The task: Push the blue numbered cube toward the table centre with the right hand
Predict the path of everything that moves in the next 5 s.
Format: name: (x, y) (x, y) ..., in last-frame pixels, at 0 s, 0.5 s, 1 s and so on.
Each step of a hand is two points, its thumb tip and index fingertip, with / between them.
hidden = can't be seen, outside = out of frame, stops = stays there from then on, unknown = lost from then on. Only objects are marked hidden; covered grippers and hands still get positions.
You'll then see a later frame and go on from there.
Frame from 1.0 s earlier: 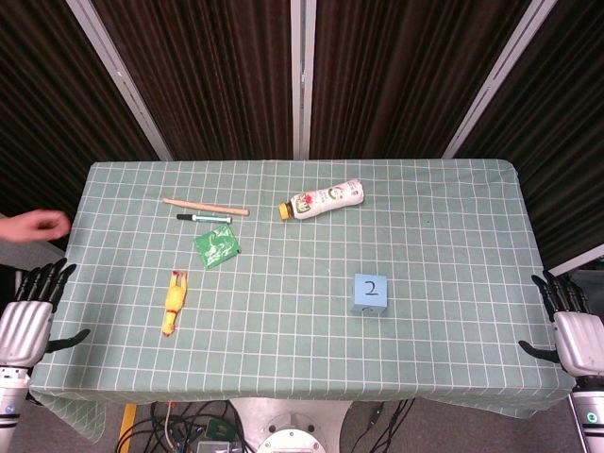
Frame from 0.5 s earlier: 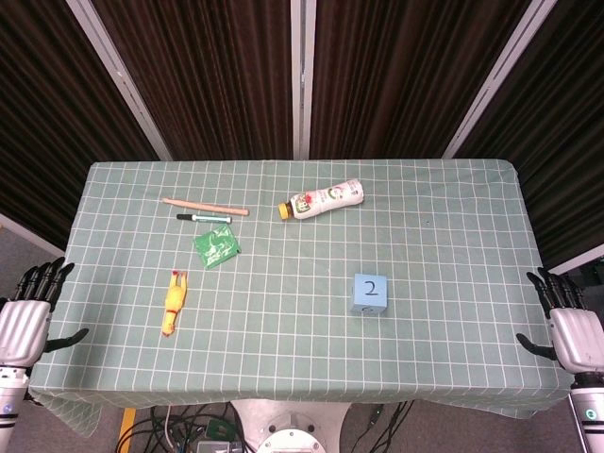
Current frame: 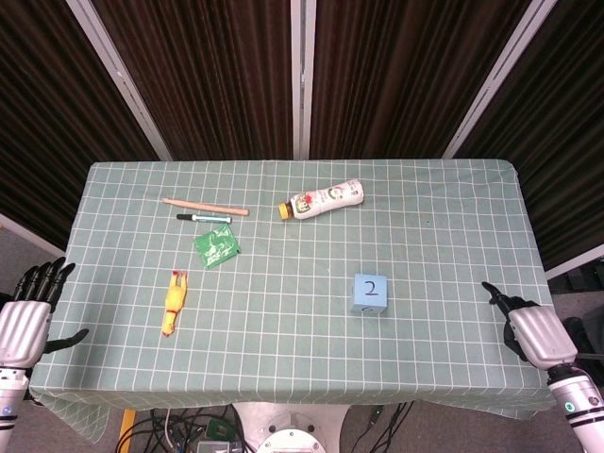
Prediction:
blue numbered cube: (370, 293) (370, 293) (370, 293) (364, 291) (354, 287) (346, 283) (335, 289) (329, 294) (327, 300) (328, 307) (332, 311)
left robot hand: (89, 329)/(75, 264) (89, 332)/(75, 266) (84, 332)/(71, 267) (81, 332)/(67, 267) (78, 332)/(63, 267) (73, 333)/(56, 268) (67, 334)/(49, 269) (63, 335)/(44, 270) stops
right robot hand: (506, 338)/(482, 282) (457, 338)/(424, 291) (432, 332)/(401, 292) (413, 320)/(383, 283) (395, 308)/(367, 273) (378, 296)/(350, 264) (358, 297)/(331, 268) (346, 304)/(318, 275) (340, 314)/(311, 288) (340, 325)/(311, 304) (340, 327)/(315, 312)

